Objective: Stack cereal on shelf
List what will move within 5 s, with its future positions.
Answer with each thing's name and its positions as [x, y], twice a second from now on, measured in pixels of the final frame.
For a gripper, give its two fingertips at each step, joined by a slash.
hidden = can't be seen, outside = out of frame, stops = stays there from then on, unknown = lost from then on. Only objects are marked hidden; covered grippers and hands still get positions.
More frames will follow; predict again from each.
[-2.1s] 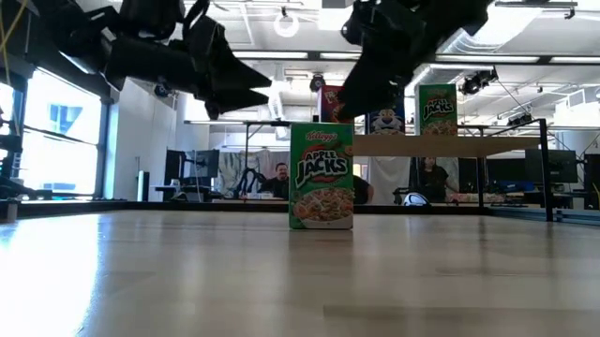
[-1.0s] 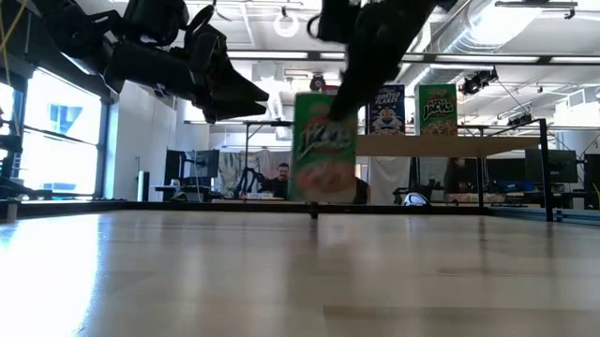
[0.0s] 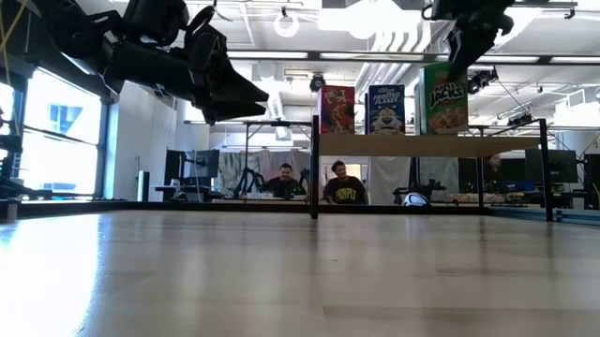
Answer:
robot's left gripper: [266, 100]/[269, 87] [266, 100]/[268, 87] [266, 100]/[268, 87] [267, 98]/[270, 87] [269, 90]/[269, 89] [269, 84]/[269, 84] [269, 87]/[269, 87] [270, 104]/[270, 104] stops
robot's right gripper: [448, 80]/[445, 81] [450, 87]/[446, 87] [447, 77]/[445, 75] [476, 77]/[476, 78] [462, 85]/[462, 85] [475, 63]/[475, 63] [529, 79]/[528, 82] outside outside outside outside

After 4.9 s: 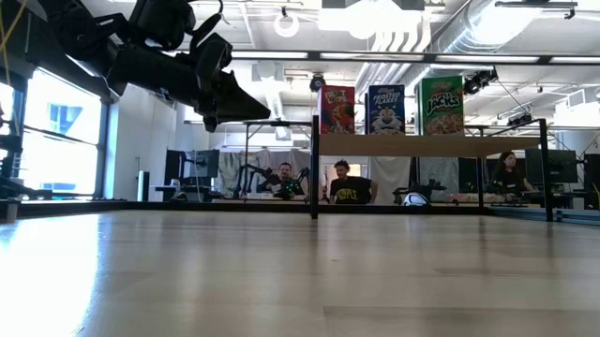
red Froot Loops cereal box: hidden hidden [408, 76] [368, 89] [345, 98] [351, 110] [351, 110] [348, 110] [342, 109] stops
robot's left gripper: [270, 103]/[270, 103] [269, 108]/[269, 108] [265, 115]/[265, 115] [264, 117]/[264, 117] [265, 116]/[265, 116] [265, 115]/[265, 115] [265, 114]/[265, 114] [265, 114]/[265, 114] [265, 114]/[265, 114] [264, 118]/[264, 117] [247, 125]/[247, 125]
robot's right gripper: outside outside [408, 55]/[399, 57] [367, 79]/[362, 77] [359, 78]/[355, 75] [349, 75]/[348, 72] [368, 72]/[368, 70] [372, 106]/[372, 106] [359, 107]/[359, 107] [360, 80]/[360, 80] [353, 75]/[353, 75]

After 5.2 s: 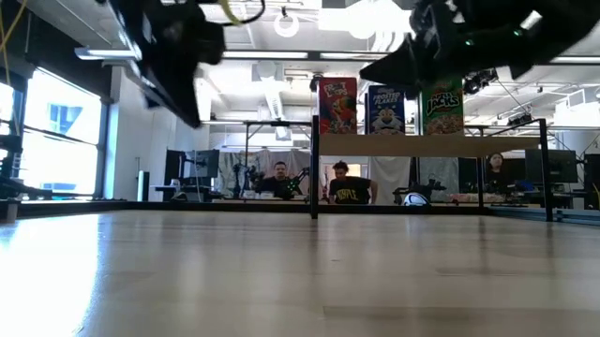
blue Frosted Flakes cereal box: hidden hidden hidden hidden hidden hidden [2, 150] [135, 151] [269, 153] [302, 162] [311, 173]
robot's left gripper: [203, 116]/[203, 116] [15, 29]/[15, 29] outside outside outside outside outside [203, 115]/[210, 103] [258, 127]/[261, 118] [282, 143]/[279, 137] [293, 121]/[290, 111]
robot's right gripper: [359, 72]/[359, 72] [371, 76]/[371, 76] [371, 76]/[371, 76] [366, 84]/[366, 84] [363, 80]/[363, 80] [363, 78]/[363, 78] [363, 78]/[363, 78] [363, 77]/[363, 77] [362, 79]/[362, 79] [362, 81]/[362, 81] [363, 85]/[362, 91]

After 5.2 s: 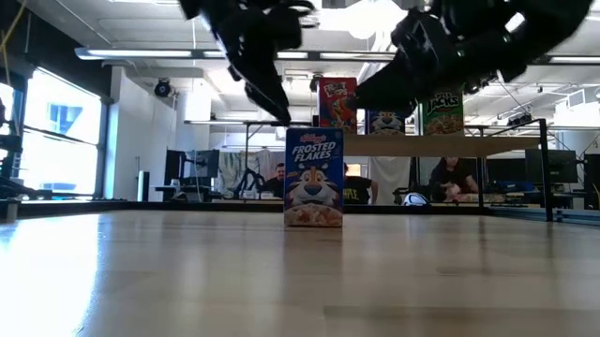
blue Frosted Flakes cereal box: [314, 177] [314, 177] [314, 177] [319, 163] [349, 122] [387, 95] [393, 105] [390, 109] [385, 110] stops
robot's left gripper: [288, 111]/[286, 98] [281, 92]/[280, 70] [264, 114]/[265, 96] stops
robot's right gripper: [354, 89]/[353, 102] [322, 91]/[324, 108] [310, 140]/[316, 144] [316, 148]/[318, 153] [355, 77]/[353, 83] [390, 75]/[389, 77] [395, 90]/[392, 91] [392, 92]/[390, 92] [389, 71]/[388, 72] [382, 61]/[381, 62] [359, 77]/[360, 77]

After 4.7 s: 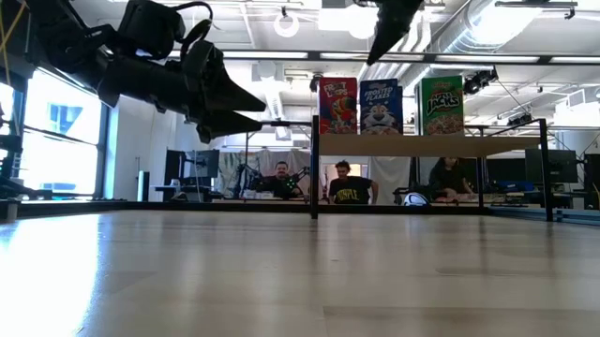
robot's left gripper: [263, 115]/[265, 97] [262, 116]/[265, 97] [262, 116]/[265, 97] [263, 115]/[265, 96] [263, 115]/[265, 96] [263, 116]/[265, 96] [263, 115]/[265, 96] [263, 115]/[265, 96] [264, 110]/[264, 89] [257, 64]/[256, 57] [256, 61]/[256, 61]
robot's right gripper: [369, 63]/[369, 64] [361, 81]/[361, 81] [366, 80]/[366, 80] [409, 75]/[409, 75] [402, 88]/[402, 88] [396, 87]/[396, 87] [396, 66]/[396, 66] [397, 81]/[397, 81] [382, 43]/[382, 43] [379, 60]/[379, 60] [411, 63]/[411, 63]

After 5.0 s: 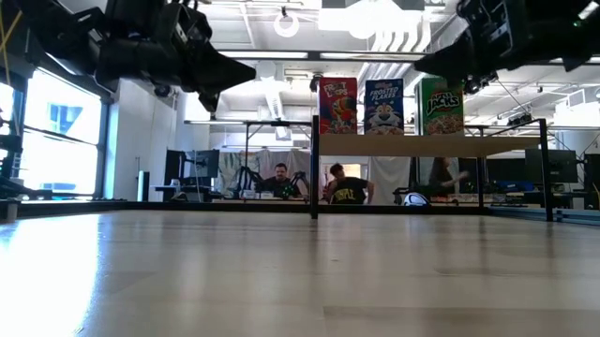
robot's left gripper: [256, 62]/[256, 62] [256, 68]/[256, 68] [215, 78]/[215, 78] [190, 92]/[190, 92] [174, 92]/[174, 92] [165, 88]/[165, 88] [163, 116]/[163, 116] [151, 62]/[151, 62] [157, 75]/[157, 75] stops
robot's right gripper: [413, 64]/[413, 64] [437, 76]/[437, 76] [454, 74]/[454, 74] [459, 73]/[459, 73] [455, 89]/[455, 89] [454, 102]/[454, 102] stops

